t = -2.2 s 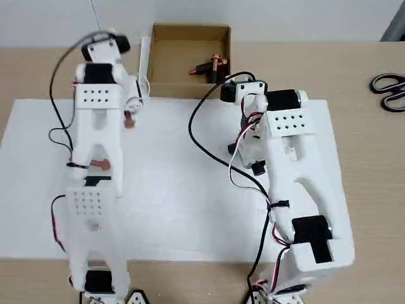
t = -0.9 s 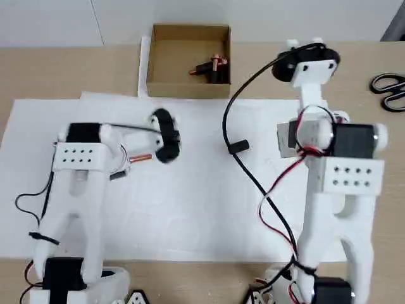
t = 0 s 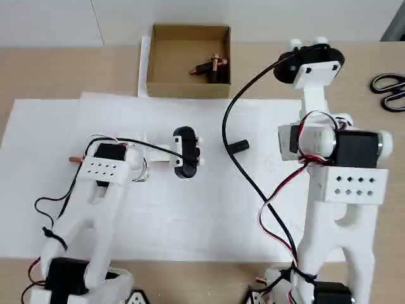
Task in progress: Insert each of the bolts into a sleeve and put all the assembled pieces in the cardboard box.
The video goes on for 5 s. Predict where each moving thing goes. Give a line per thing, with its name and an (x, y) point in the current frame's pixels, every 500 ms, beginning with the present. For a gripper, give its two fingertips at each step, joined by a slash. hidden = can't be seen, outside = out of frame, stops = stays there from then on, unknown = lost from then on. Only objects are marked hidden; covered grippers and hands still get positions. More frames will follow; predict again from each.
copper bolt: hidden (154, 157) (154, 157) (154, 157) (154, 158) (155, 160) (161, 146) (170, 135) (175, 123) (185, 116) (206, 128)
left gripper: (130, 152)/(131, 170) (130, 138)/(145, 150) (130, 144)/(154, 149) (133, 157)/(153, 151) (136, 163)/(152, 154) (141, 163)/(152, 155) (153, 141)/(162, 138) (165, 123)/(175, 122) (170, 113)/(182, 113) (179, 113)/(193, 112) (201, 125)/(215, 126)
right gripper: (301, 142)/(317, 141) (301, 142)/(317, 141) (301, 142)/(317, 141) (301, 142)/(317, 141) (301, 143)/(317, 141) (301, 143)/(317, 141) (302, 143)/(317, 142) (298, 160)/(315, 158) (271, 165)/(289, 161) (240, 162)/(256, 156) (220, 169)/(235, 162)

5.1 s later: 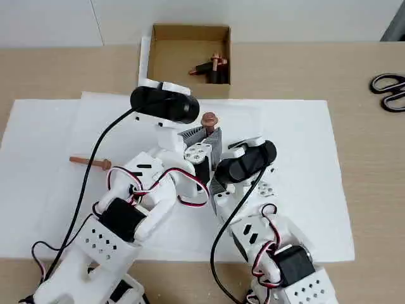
copper bolt: (211, 130) (215, 137) (216, 141) (218, 145) (218, 155) (220, 170) (220, 169) hidden hidden hidden hidden
black sleeve: hidden hidden hidden hidden hidden hidden hidden (241, 164) hidden (208, 44) (205, 65)
left gripper: (205, 128)/(219, 129) (210, 135)/(223, 136) (212, 139)/(225, 141) (213, 143)/(226, 145) (213, 153)/(225, 156) (209, 158)/(227, 179) (177, 160)/(218, 171) (121, 149)/(159, 148) (82, 151)/(117, 145) (66, 152)/(99, 144) (66, 153)/(99, 144)
right gripper: (216, 170)/(231, 163) (216, 170)/(231, 163) (216, 172)/(231, 165) (216, 173)/(230, 166) (216, 174)/(230, 167) (216, 174)/(230, 167) (215, 173)/(230, 166) (233, 162)/(249, 158) (216, 93)/(231, 89) (200, 44)/(214, 41) (197, 65)/(211, 60)

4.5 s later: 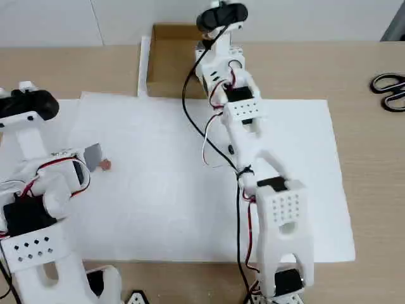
black sleeve: (208, 44) (205, 65) hidden (193, 79) (189, 84) stops
black sleeve: (239, 147) hidden hidden (239, 147) (239, 147) (239, 147) (239, 147) (239, 145) (244, 146) (248, 154) (249, 157)
left gripper: (66, 152)/(99, 144) (66, 153)/(99, 144) (66, 153)/(99, 144) (67, 153)/(100, 145) (69, 155)/(101, 148) (70, 156)/(102, 152) (72, 157)/(103, 155) (76, 159)/(106, 160) (77, 160)/(106, 161) stops
right gripper: (200, 44)/(214, 41) (197, 65)/(211, 60) (194, 68)/(216, 61) (207, 64)/(230, 58) (220, 73)/(244, 69) (222, 99)/(247, 100) (227, 127)/(250, 133) (231, 139)/(250, 147) (235, 144)/(256, 147) (237, 156)/(260, 151) (239, 161)/(258, 155)

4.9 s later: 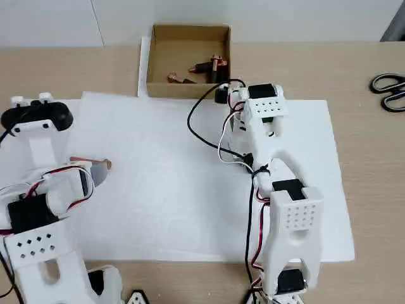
copper bolt: (90, 163) (90, 163) (90, 163) (90, 163) (91, 159) (91, 154) (92, 149) (93, 146) (92, 139) hidden hidden
black sleeve: (249, 157) (249, 159) (253, 161) (260, 157) (266, 157) (271, 158) stops
left gripper: (78, 161)/(108, 163) (78, 162)/(108, 166) (77, 170)/(110, 177) (80, 166)/(105, 190) (83, 158)/(99, 181) (85, 151)/(93, 166) (88, 145)/(91, 155) (91, 141)/(94, 151) (93, 134)/(96, 144) (103, 140)/(106, 150) (112, 139)/(118, 146)
right gripper: (239, 160)/(259, 155) (240, 162)/(256, 157) (245, 163)/(260, 158) (253, 159)/(267, 155) (258, 159)/(273, 155) (263, 160)/(278, 156) stops

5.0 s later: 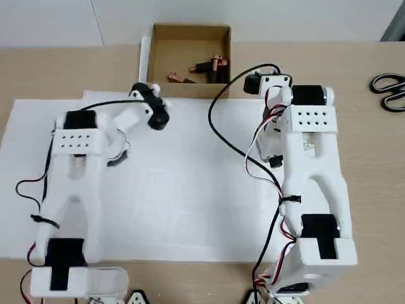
copper bolt: hidden (122, 125) (122, 124) (121, 120) (144, 115) (169, 117) (177, 108) (186, 105) (190, 110) (189, 115) (194, 117)
black sleeve: (275, 159) (269, 152) (257, 141) (244, 137) (235, 146) (245, 145) (229, 146) (222, 148) (221, 150) (221, 151) (209, 156)
left gripper: (112, 139)/(118, 146) (116, 125)/(125, 129) (115, 120)/(126, 123) (113, 117)/(127, 117) (136, 110)/(150, 111) (161, 113)/(175, 113) (169, 101)/(183, 103) (178, 98)/(193, 100) (180, 103)/(195, 105) (177, 108)/(192, 111) (181, 109)/(196, 112)
right gripper: (266, 160)/(282, 156) (261, 153)/(276, 149) (250, 144)/(265, 139) (237, 142)/(252, 135) (228, 145)/(244, 139) (234, 143)/(252, 139) (218, 144)/(234, 137) (212, 145)/(227, 138) (211, 147)/(226, 140) (210, 149)/(226, 142) (199, 154)/(215, 146)

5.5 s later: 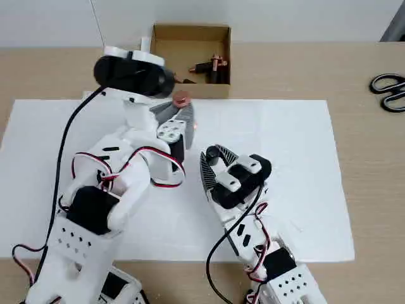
copper bolt: (187, 111) (167, 141) (152, 157) (150, 163) (152, 159) (157, 147) (172, 116) (184, 110) (198, 108) (200, 111) (205, 134)
black sleeve: (213, 155) (221, 156) (223, 156) (223, 156) (223, 156) (223, 156) hidden hidden (213, 170) stops
left gripper: (174, 103)/(189, 105) (161, 131)/(172, 131) (149, 145)/(158, 147) (149, 151)/(158, 154) (151, 148)/(160, 151) (155, 138)/(164, 141) (167, 108)/(179, 109) (178, 102)/(192, 103) (192, 98)/(207, 98) (189, 96)/(205, 97) (196, 124)/(211, 127)
right gripper: (202, 152)/(217, 144) (211, 153)/(225, 147) (213, 153)/(227, 147) (213, 153)/(227, 147) (213, 153)/(227, 147) (213, 155)/(228, 149) (216, 167)/(231, 160) (209, 172)/(223, 165) (205, 170)/(220, 163) stops

